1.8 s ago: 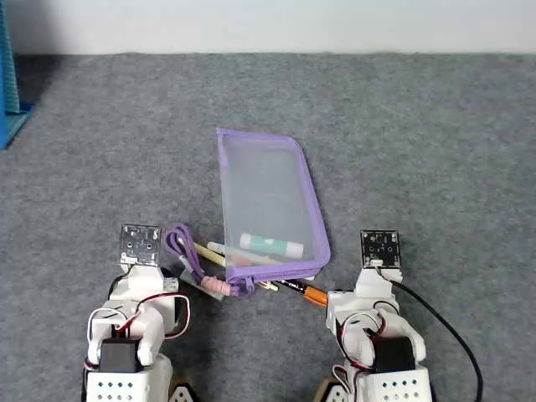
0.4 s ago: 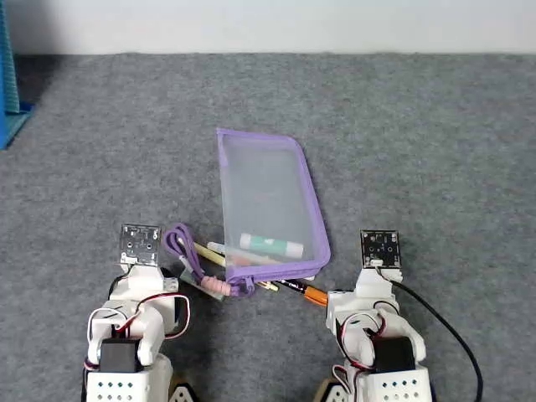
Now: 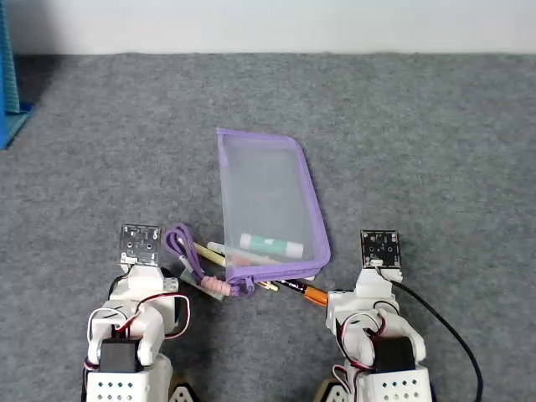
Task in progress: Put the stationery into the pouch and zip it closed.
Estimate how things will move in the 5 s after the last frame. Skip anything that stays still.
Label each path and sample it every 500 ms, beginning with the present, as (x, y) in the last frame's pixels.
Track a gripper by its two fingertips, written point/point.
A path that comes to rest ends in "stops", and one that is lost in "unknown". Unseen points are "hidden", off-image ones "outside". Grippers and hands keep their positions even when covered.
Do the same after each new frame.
purple mesh zipper pouch: (270, 206) (270, 206) (270, 206) (270, 206) (270, 206) (270, 203) (274, 204) (279, 212) (285, 182) (286, 152) (286, 152)
orange and black pen: (282, 281) (282, 281) (282, 281) (282, 281) (282, 281) (282, 281) (282, 281) (282, 280) (285, 271) stops
right gripper: (345, 291)/(354, 291) (342, 291)/(351, 291) (347, 294)/(356, 294) (314, 274)/(327, 271) (296, 271)/(310, 268) (282, 268)/(302, 263) (276, 273)/(300, 264) (273, 281)/(290, 273) (281, 250)/(291, 248) (273, 221)/(300, 219) (254, 223)/(282, 222)

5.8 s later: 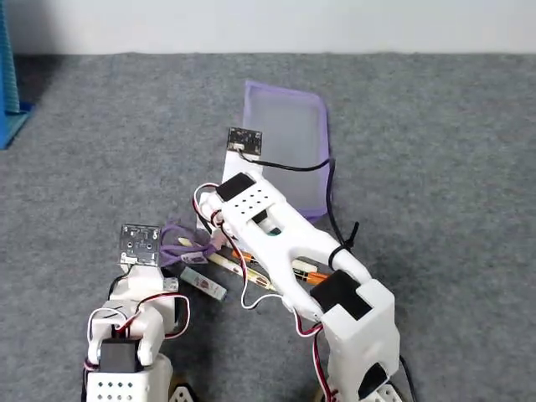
purple mesh zipper pouch: (286, 151) (286, 150) (300, 162) (304, 181) (303, 187) (300, 190) (298, 192) (294, 194) (286, 194) (288, 186) (291, 192)
left gripper: (154, 270)/(162, 270) (154, 270)/(162, 270) (154, 270)/(162, 270) (154, 270)/(162, 270) (157, 262)/(167, 262) (180, 248)/(204, 255) (216, 243)/(263, 266) (222, 239)/(263, 267) (224, 238)/(254, 261) (220, 235)/(251, 252) (217, 237)/(254, 260)
right gripper: (224, 226)/(254, 228) (240, 217)/(250, 218) (277, 234)/(285, 230) (292, 252)/(299, 246) (296, 255)/(303, 249) (295, 257)/(301, 250) (292, 257)/(298, 250) (289, 258)/(295, 251) (282, 263)/(289, 256) stops

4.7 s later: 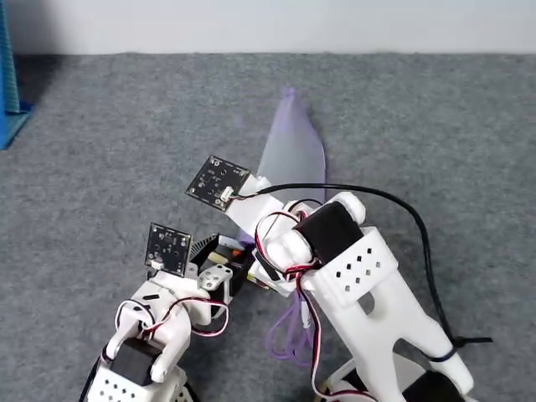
purple mesh zipper pouch: (288, 183) (293, 198) (285, 193) (291, 206) (288, 209) (292, 210) (298, 211) (301, 219) (254, 210) (195, 213) (146, 222)
left gripper: (218, 234)/(250, 248) (216, 239)/(256, 268) (217, 236)/(246, 251) (218, 235)/(228, 242) (213, 234)/(220, 238) (211, 233)/(236, 241) (209, 233)/(257, 247) (204, 227)/(244, 247) (180, 222)/(198, 234) (132, 229)/(144, 235) (87, 244)/(99, 246)
right gripper: (282, 263)/(289, 256) (282, 263)/(289, 256) (282, 263)/(289, 256) (291, 270)/(298, 264) (329, 271)/(336, 265) (330, 275)/(338, 269) (321, 281)/(328, 274) (323, 290)/(343, 272) (336, 285)/(376, 246) (338, 258)/(391, 220) (300, 241)/(342, 215)

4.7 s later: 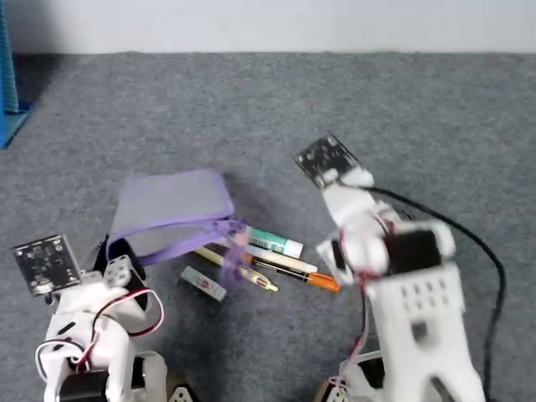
purple mesh zipper pouch: (169, 217) (130, 225) (128, 227) (134, 226) (148, 225) (165, 221) (170, 199) (172, 193) (173, 190) (174, 188) (178, 184)
green and white glue stick: (271, 241) (271, 241) (271, 241) (282, 253) (287, 249) (280, 228) (247, 194) (220, 189) (196, 190) (171, 192) (167, 184)
orange and black pen: (286, 270) (286, 270) (286, 270) (286, 285) (286, 292) (286, 292) (286, 292) hidden hidden hidden (286, 292)
pale blue and cream pen: (264, 253) (264, 253) (264, 254) (268, 266) (270, 273) (269, 274) (269, 274) hidden hidden hidden (269, 274)
left gripper: (107, 235)/(120, 240) (73, 250)/(85, 250) (73, 257)/(85, 256) (81, 255)/(93, 254) (91, 249)/(103, 250) (103, 238)/(114, 240) (119, 211)/(128, 213) (123, 201)/(131, 202) (123, 194)/(132, 196) (124, 187)/(132, 189) (122, 186)/(131, 188)
right gripper: (335, 241)/(392, 209) (276, 241)/(308, 219) (265, 252)/(286, 230) (271, 259)/(286, 244) (274, 253)/(292, 240) (265, 236)/(291, 220) (228, 200)/(259, 185) (204, 182)/(238, 165) (183, 169)/(219, 148) (162, 155)/(200, 131) (230, 159)/(276, 135)

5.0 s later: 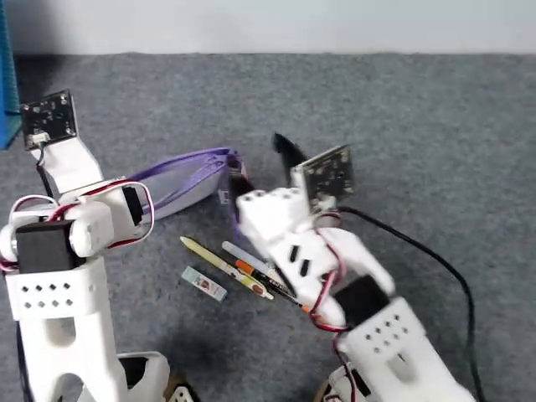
purple mesh zipper pouch: (178, 184) (166, 188) (157, 189) (157, 189) (157, 189) (157, 189) (162, 189) stops
green and white glue stick: (167, 184) (157, 184) (151, 186) (151, 186) (151, 186) (151, 186) (154, 186) stops
orange and black pen: (286, 292) (286, 292) (286, 292) (287, 290) (294, 290) (308, 268) (310, 228) (297, 197) (260, 179) (209, 165) (158, 152)
pale blue and cream pen: (269, 274) (269, 274) (269, 274) (275, 269) (284, 265) (297, 240) (309, 206) (305, 251) (292, 299) (279, 313) (266, 328)
left gripper: (122, 186)/(131, 188) (106, 185)/(114, 187) (95, 188)/(104, 189) (95, 188)/(104, 189) (95, 188)/(104, 189) (95, 188)/(104, 189) (101, 187)/(109, 189) stops
right gripper: (230, 159)/(276, 135) (276, 232)/(322, 216) (260, 284)/(290, 260) (270, 280)/(286, 267) (280, 272)/(290, 265) (288, 245)/(300, 239) (294, 202)/(310, 196) (290, 165)/(306, 161) (254, 149)/(269, 145) (201, 144)/(216, 136) (148, 139)/(164, 127)

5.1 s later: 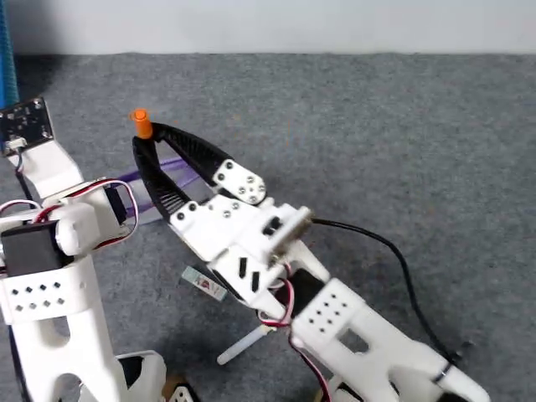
pale blue and cream pen: (263, 331) (263, 331) (263, 331) (263, 331) (263, 331) (263, 331) (263, 331) (268, 332) (289, 325) (278, 265) (267, 228)
right gripper: (137, 138)/(153, 126) (169, 163)/(206, 134) (225, 205)/(274, 172) (259, 274)/(302, 255) (259, 298)/(298, 281) (277, 307)/(315, 294) (281, 307)/(317, 304) (284, 304)/(306, 304) (291, 281)/(303, 281) (278, 223)/(297, 221) (271, 189)/(295, 187)

